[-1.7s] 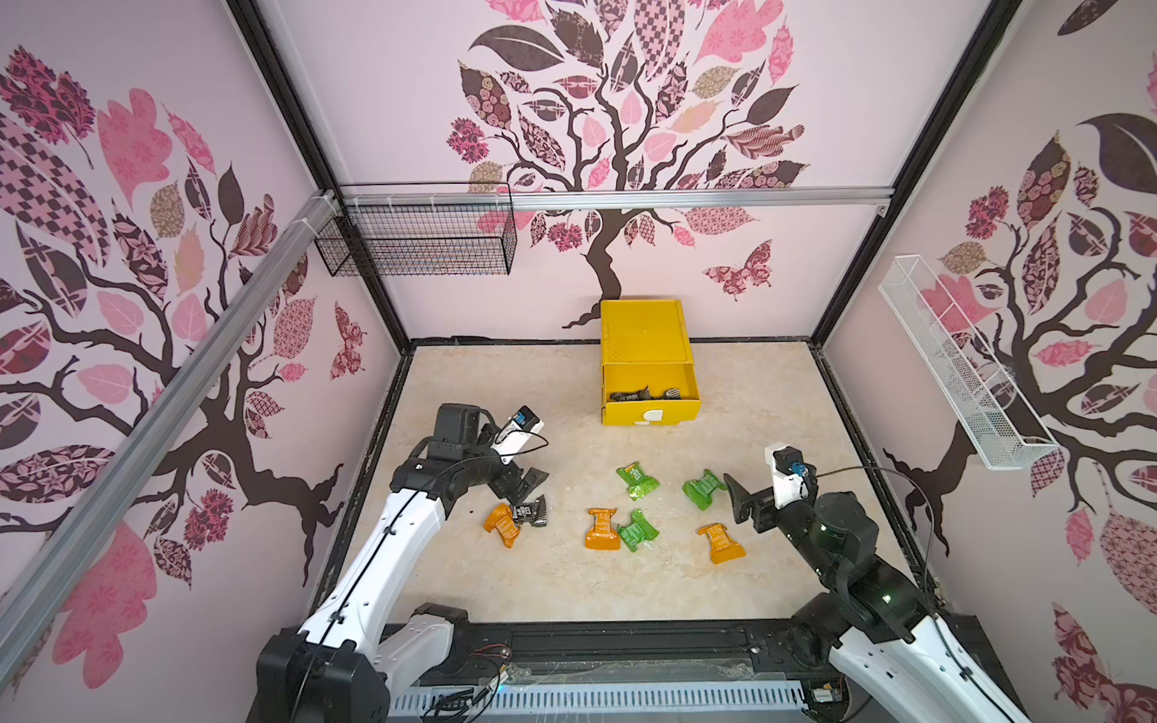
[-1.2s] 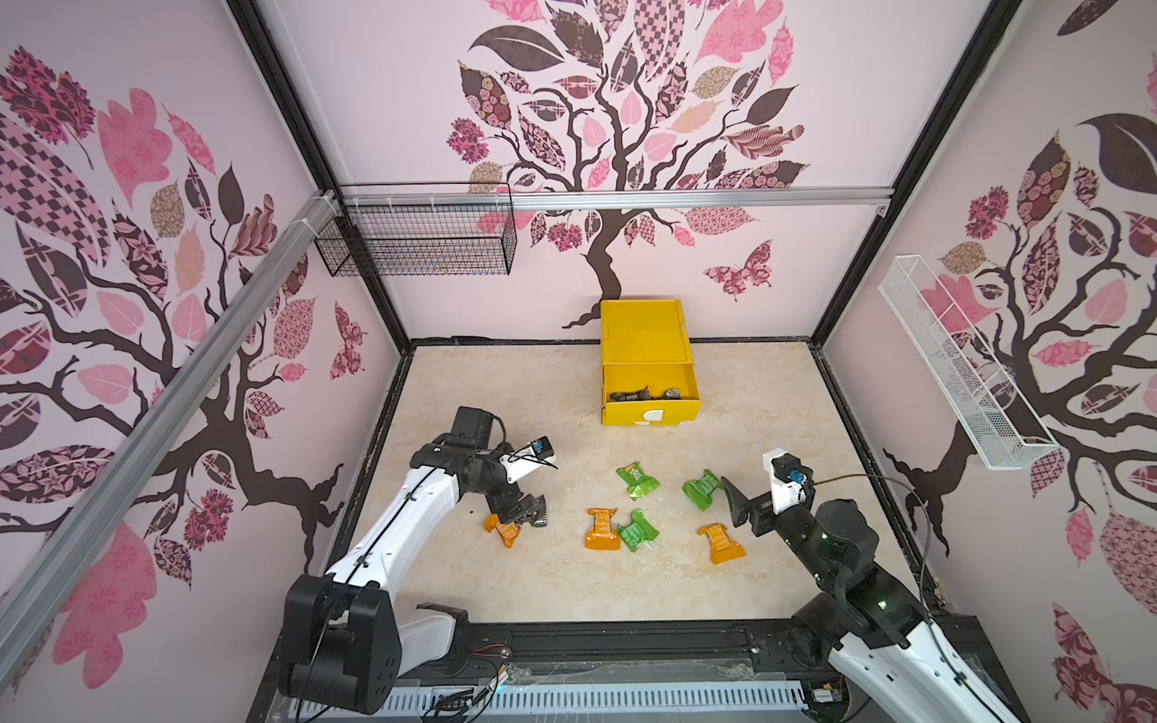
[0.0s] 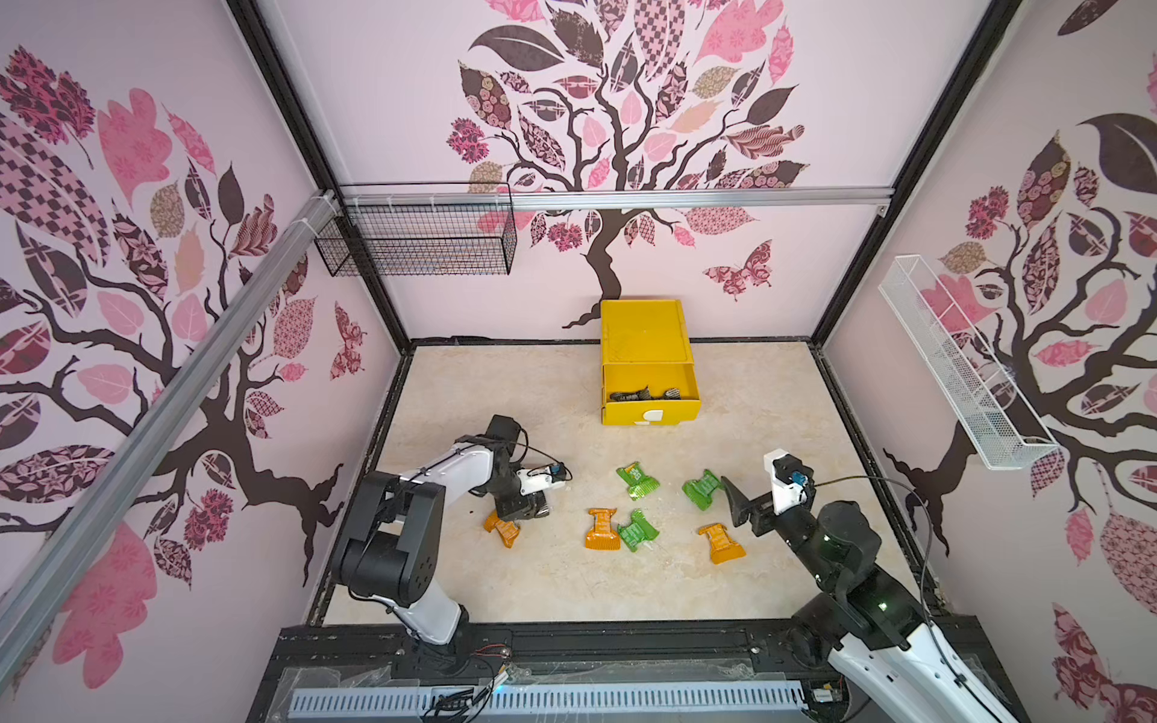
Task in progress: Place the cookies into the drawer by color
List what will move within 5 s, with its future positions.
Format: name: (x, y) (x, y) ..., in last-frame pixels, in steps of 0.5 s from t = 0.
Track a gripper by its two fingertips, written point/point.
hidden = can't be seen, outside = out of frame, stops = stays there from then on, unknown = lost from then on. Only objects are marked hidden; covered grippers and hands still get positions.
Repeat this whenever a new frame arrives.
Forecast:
black cookie packet: (530, 508) (546, 472) (563, 437) (586, 403) (634, 378) (656, 373) (663, 385) stops
robot's left gripper: (527, 498)/(531, 517) (532, 491)/(535, 505) (545, 451)/(550, 464) (579, 389)/(587, 402) (628, 368)/(635, 381) (646, 364)/(654, 376) (645, 355)/(665, 382) (625, 331)/(657, 359) (583, 324)/(619, 333) (594, 340)/(623, 343) (596, 342)/(622, 343)
robot's right gripper: (722, 478)/(767, 457) (721, 478)/(767, 457) (722, 478)/(768, 457) (722, 478)/(769, 456) (723, 478)/(769, 456) (723, 478)/(769, 456) (723, 478)/(769, 456) (721, 479)/(767, 457) (710, 452)/(755, 432) (689, 424)/(730, 413) (683, 408)/(716, 403)

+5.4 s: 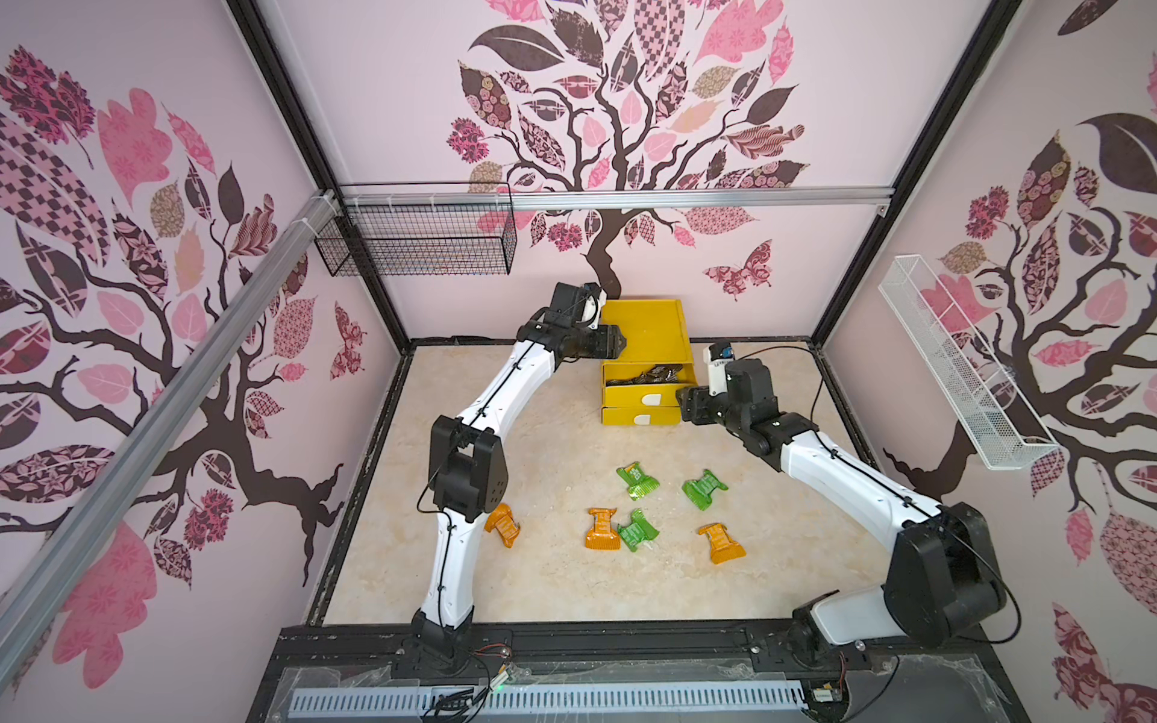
robot's right gripper: (677, 393)/(707, 390) (671, 375)/(701, 373) (675, 375)/(705, 377) (681, 401)/(701, 416) (646, 396)/(649, 415) (648, 387)/(647, 406) (647, 386)/(646, 403) (645, 389)/(644, 400) (646, 390)/(645, 399) (647, 399)/(646, 408) (647, 418)/(647, 428)

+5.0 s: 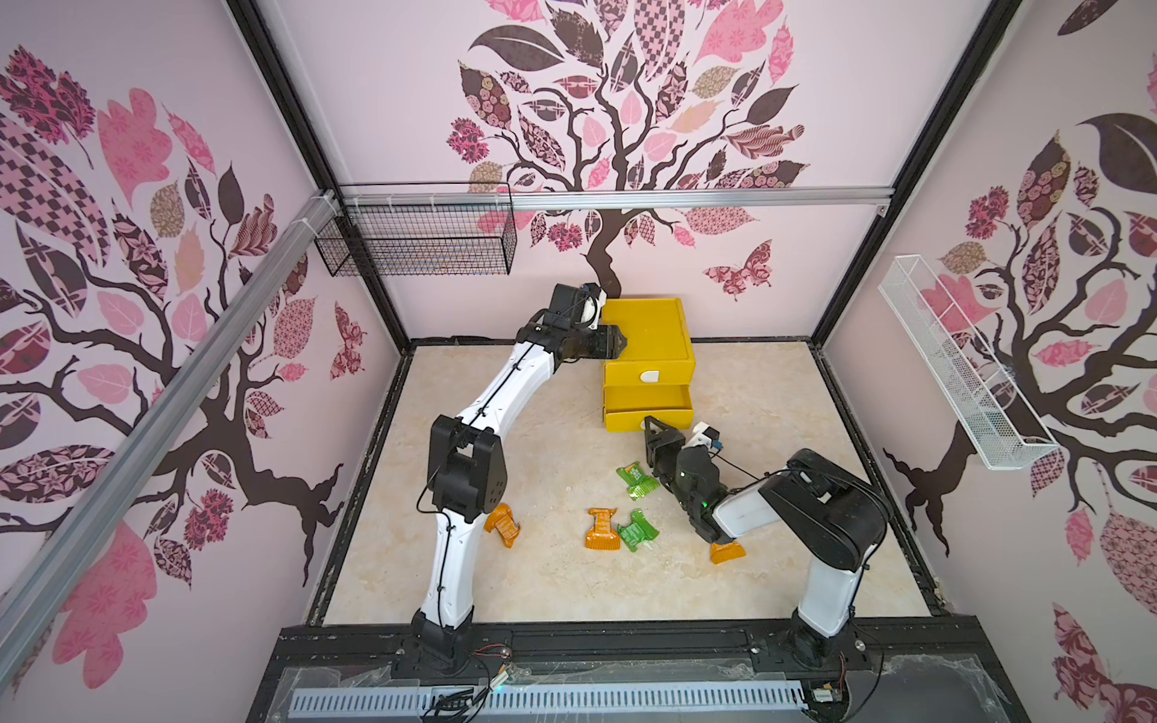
robot's left gripper: (598, 342)/(622, 342) (598, 342)/(622, 342) (598, 342)/(622, 342) (598, 342)/(622, 342) (589, 345)/(622, 345) (569, 336)/(609, 339) (518, 356)/(562, 361) (496, 400)/(540, 409) (501, 414)/(540, 424) stops
robot's right gripper: (647, 418)/(647, 428) (645, 428)/(646, 438) (645, 430)/(646, 440) (645, 431)/(647, 449) (660, 437)/(671, 461) (687, 454)/(712, 477) (704, 471)/(740, 489) (721, 476)/(761, 495) (703, 477)/(744, 492) (698, 469)/(733, 483) (700, 471)/(728, 483)

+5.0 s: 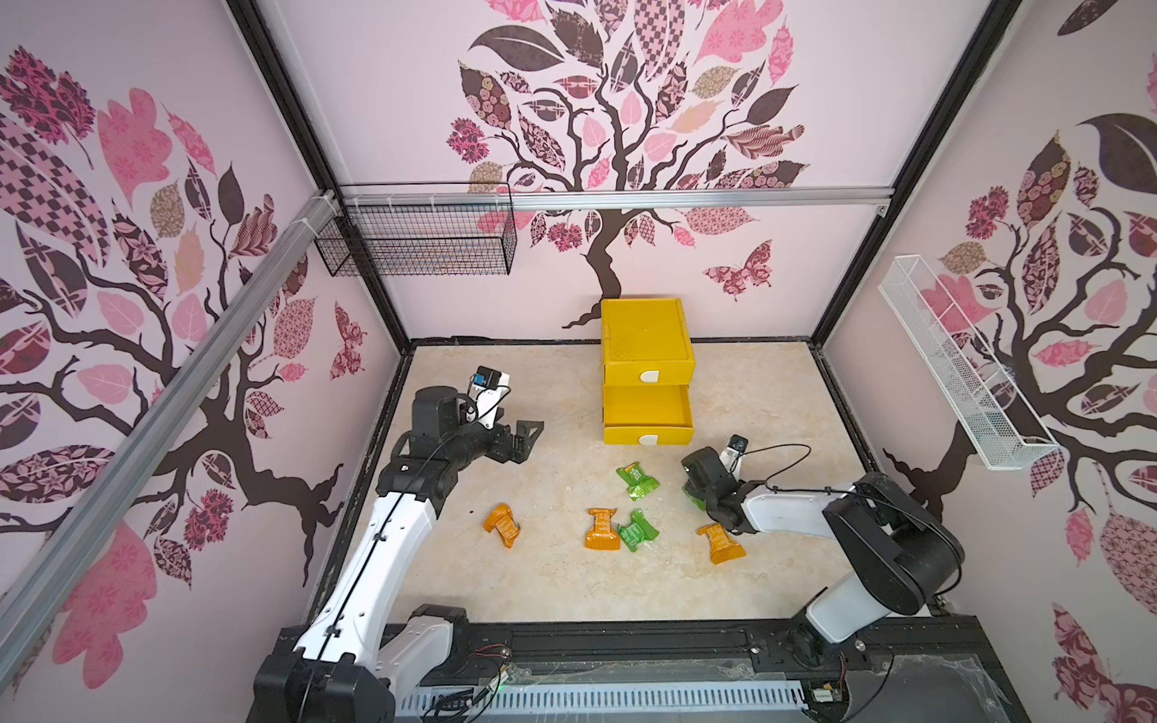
green cookie packet: (703, 488) (705, 488) (717, 487) (712, 465) (685, 419) (665, 405) (663, 408) (659, 414) stops
robot's right gripper: (700, 471)/(728, 484) (705, 474)/(720, 482) (717, 472)/(732, 478) (712, 437)/(728, 443) (679, 390)/(694, 394) (658, 375)/(673, 375) (656, 380)/(670, 378) (656, 393)/(675, 391) (663, 397)/(697, 393) (651, 429)/(692, 419) (646, 469)/(684, 458)

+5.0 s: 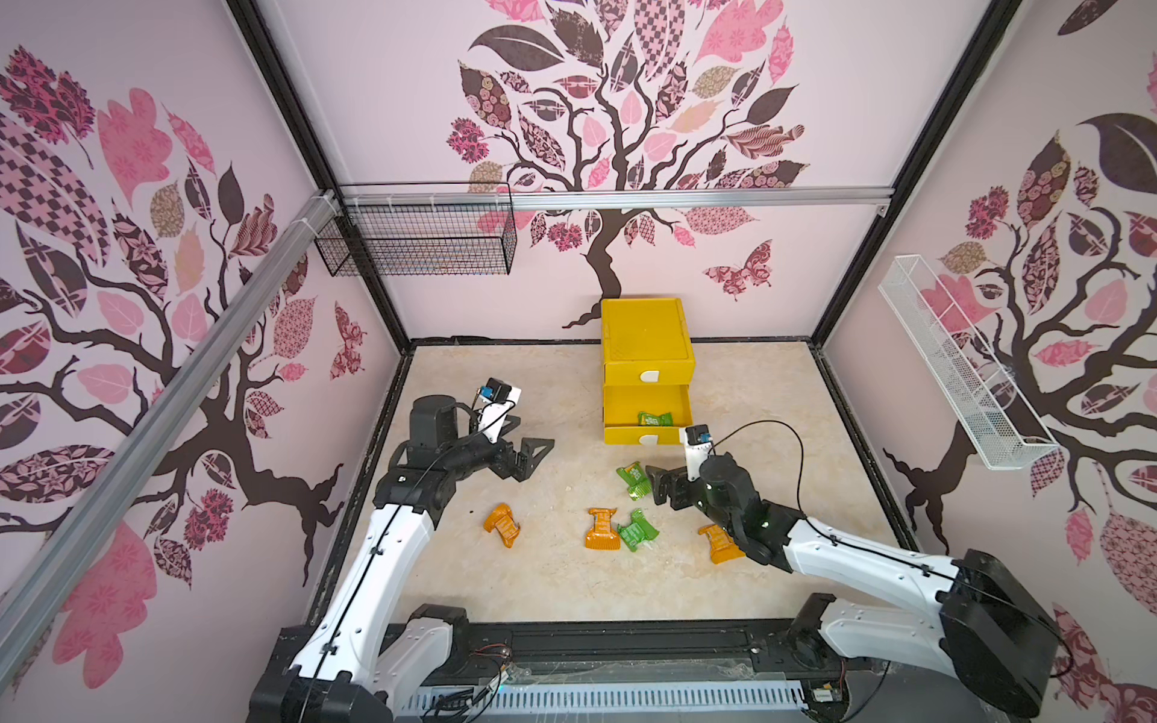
light green cookie packet: (636, 479) (636, 479) (636, 479) (638, 481) (641, 483) (647, 486) (659, 491) (662, 484) (653, 459) (639, 429) (630, 411)
robot's right gripper: (646, 469)/(684, 458) (633, 484)/(670, 472) (622, 486)/(657, 472) (617, 485)/(649, 470) (628, 480)/(640, 476) (645, 497)/(657, 492) (653, 500)/(665, 495) (658, 490)/(670, 485) (651, 460)/(664, 455) (633, 423)/(647, 419) (624, 410)/(637, 407)

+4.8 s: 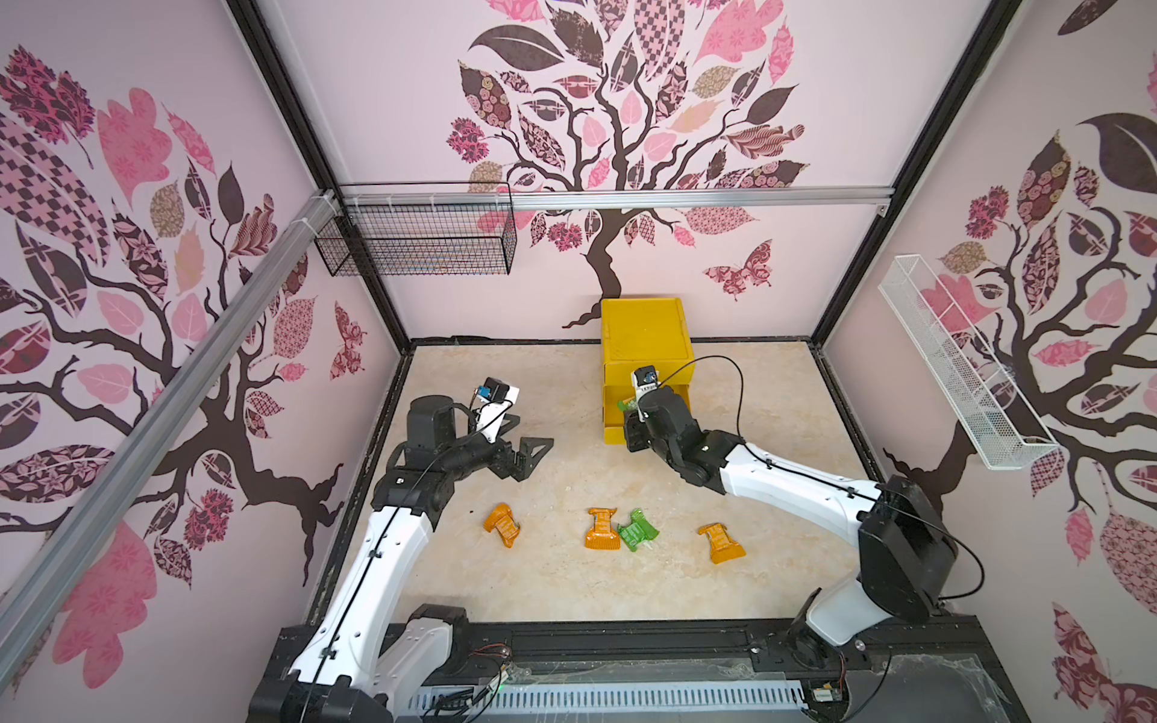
robot's right gripper: (626, 413)/(640, 409) (620, 406)/(633, 403) (615, 402)/(633, 398) (613, 404)/(637, 398) (621, 408)/(653, 402) (620, 435)/(662, 424) (619, 478)/(659, 462) (626, 516)/(664, 497) (620, 542)/(652, 520) stops

